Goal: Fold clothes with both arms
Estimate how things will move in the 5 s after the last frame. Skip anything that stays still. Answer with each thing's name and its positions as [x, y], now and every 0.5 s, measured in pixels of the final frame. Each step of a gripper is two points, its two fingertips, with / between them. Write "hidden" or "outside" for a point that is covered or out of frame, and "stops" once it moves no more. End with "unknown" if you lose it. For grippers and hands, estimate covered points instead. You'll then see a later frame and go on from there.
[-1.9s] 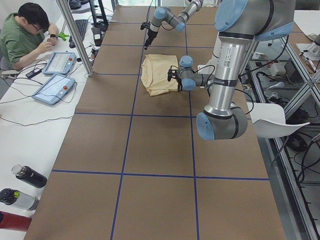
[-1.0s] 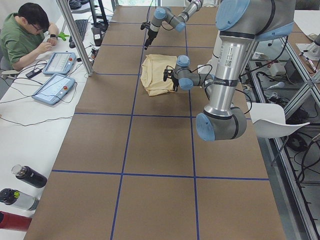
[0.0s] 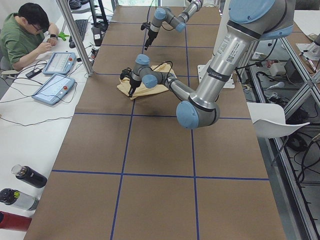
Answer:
robot's left gripper: [130, 97]/[130, 97] [113, 95]/[114, 93] [115, 97]/[121, 90] [116, 98]/[124, 90] stops
robot's right gripper: [146, 50]/[150, 45] [146, 50]/[150, 46] [144, 55]/[148, 50] [143, 64]/[148, 60] [148, 71]/[151, 68] [151, 72]/[153, 70] [152, 72]/[154, 70] [153, 72]/[155, 71] [159, 66]/[160, 66] [165, 65]/[166, 64] [164, 65]/[166, 59]

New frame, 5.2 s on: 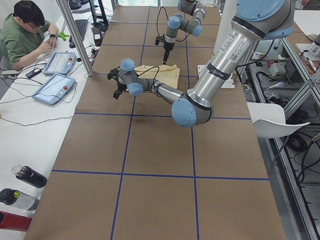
robot's left gripper: [117, 99]/[124, 91] [117, 99]/[125, 91] [117, 99]/[125, 91] [117, 99]/[125, 91] [117, 99]/[125, 91] [117, 98]/[125, 91] [118, 96]/[125, 89] [122, 94]/[129, 86] [141, 88]/[146, 78] [163, 90]/[166, 80] [172, 91]/[173, 82]
robot's right gripper: [164, 65]/[166, 58] [161, 63]/[162, 58] [165, 66]/[163, 59] [168, 71]/[164, 63] [170, 70]/[165, 63] [170, 70]/[165, 62] [168, 65]/[163, 57] [168, 53]/[164, 46] [163, 49]/[161, 43] stops

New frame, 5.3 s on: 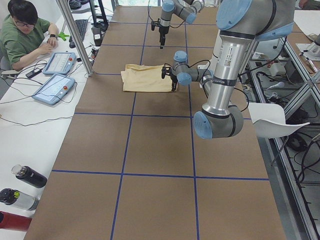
robot's right gripper: [161, 49]/[161, 43] [162, 49]/[161, 43] [162, 50]/[161, 44] [162, 50]/[161, 44] [162, 50]/[161, 44] [162, 50]/[162, 44] [163, 51]/[163, 45] [161, 60]/[161, 54] [162, 65]/[163, 61] [164, 67]/[164, 64] [165, 68]/[165, 65]

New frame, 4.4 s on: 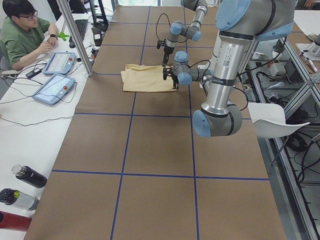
pale yellow shirt: [150, 79] [150, 79] [150, 79] [152, 78] [156, 76] [161, 74] [162, 73] [157, 74] [153, 75] [150, 75] [147, 75]
robot's left gripper: [174, 89]/[174, 88] [174, 89]/[174, 89] [174, 89]/[174, 89] [174, 88]/[174, 88] [175, 84]/[175, 84] [186, 74]/[186, 74] [185, 71]/[185, 71] [167, 69]/[167, 69] [153, 70]/[153, 70] [145, 80]/[145, 80] [141, 84]/[141, 82]
robot's right gripper: [163, 67]/[164, 63] [165, 68]/[165, 65] [165, 67]/[165, 67] [166, 68]/[166, 68] [167, 65]/[167, 65] [178, 59]/[178, 59] [176, 57]/[176, 57] [163, 56]/[163, 56] [152, 56]/[152, 56] [143, 61]/[143, 61] [140, 61]/[140, 60]

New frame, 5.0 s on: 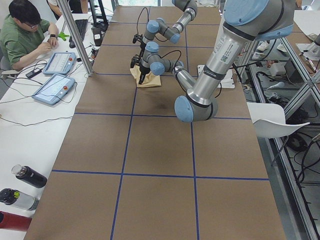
robot's left gripper: [140, 84]/[141, 82] [134, 91]/[139, 83] stops
robot's right gripper: [140, 61]/[140, 60] [142, 59]/[145, 54] [153, 65]/[152, 58] [155, 66]/[150, 59] [157, 67]/[151, 61] [153, 66]/[151, 63] [151, 68]/[148, 65] [153, 69]/[149, 65] [153, 69]/[150, 66] [151, 67]/[150, 67] [142, 63]/[142, 62]

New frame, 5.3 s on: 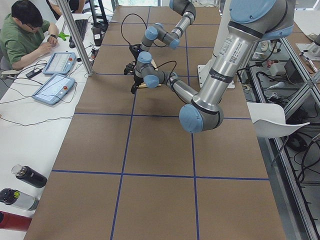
robot's left gripper: [133, 93]/[139, 85] [135, 93]/[140, 84] [135, 92]/[141, 83] [135, 92]/[141, 84] [124, 101]/[134, 94] [122, 125]/[133, 116] [123, 143]/[132, 130] [134, 156]/[140, 140] [141, 166]/[146, 149] [147, 164]/[152, 148] [148, 161]/[153, 145]
robot's right gripper: [136, 65]/[136, 65] [133, 67]/[131, 64] [132, 62]/[130, 55] [138, 45]/[138, 39] [144, 27]/[142, 21] [155, 10]/[153, 5] [164, 3]/outside stops

